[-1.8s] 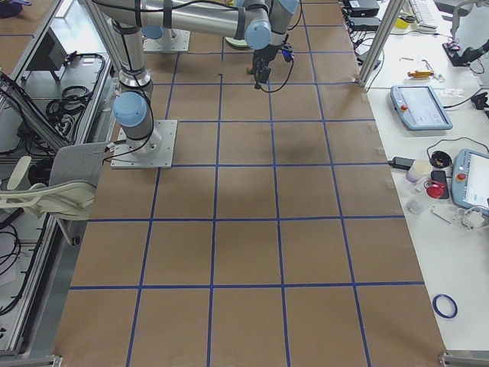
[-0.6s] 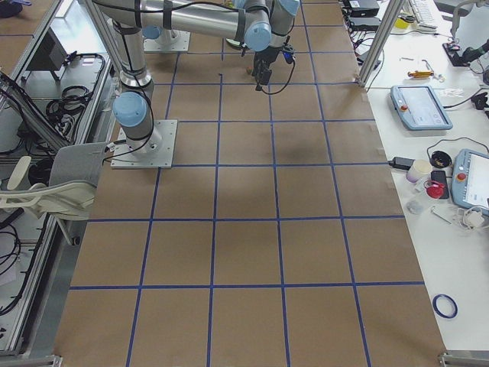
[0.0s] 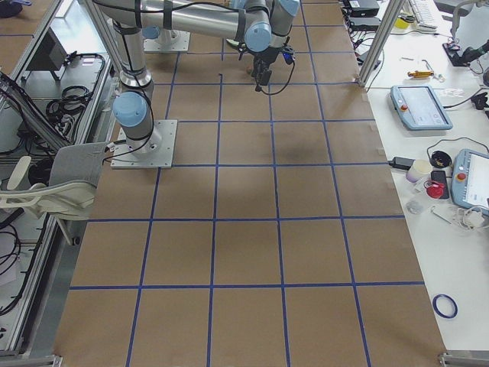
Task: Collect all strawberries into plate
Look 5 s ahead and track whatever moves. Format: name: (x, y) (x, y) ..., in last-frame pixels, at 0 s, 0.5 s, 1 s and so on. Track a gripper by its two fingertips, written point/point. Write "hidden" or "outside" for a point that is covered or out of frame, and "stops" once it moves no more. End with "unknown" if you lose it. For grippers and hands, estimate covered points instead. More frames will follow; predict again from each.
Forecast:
robot's left gripper: (240, 60)/(254, 68) (240, 64)/(254, 72) (242, 68)/(251, 73) (246, 65)/(251, 68) (251, 49)/(255, 54) (254, 35)/(256, 40) (248, 29)/(249, 34) (248, 24)/(249, 36) (257, 27)/(258, 39) (258, 39)/(263, 50) (258, 51)/(268, 59)

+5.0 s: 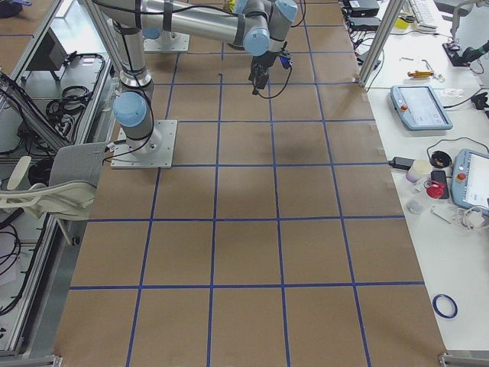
robot's left gripper: (258, 51)/(269, 59) (257, 61)/(268, 68) (254, 68)/(265, 76) (254, 72)/(262, 79) (257, 73)/(261, 76) (262, 57)/(265, 60) (258, 38)/(259, 41) (250, 29)/(249, 32) (247, 26)/(245, 31) (250, 20)/(246, 30) outside/(260, 10)

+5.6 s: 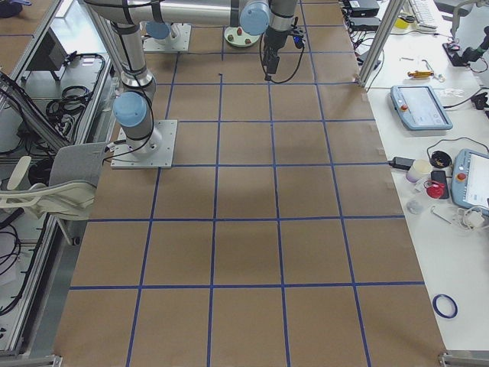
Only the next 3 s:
robot's right gripper: (264, 67)/(267, 80) (265, 66)/(267, 80) (266, 62)/(268, 76) (257, 49)/(259, 62) (253, 46)/(255, 59) (255, 47)/(258, 61) (261, 45)/(263, 59)

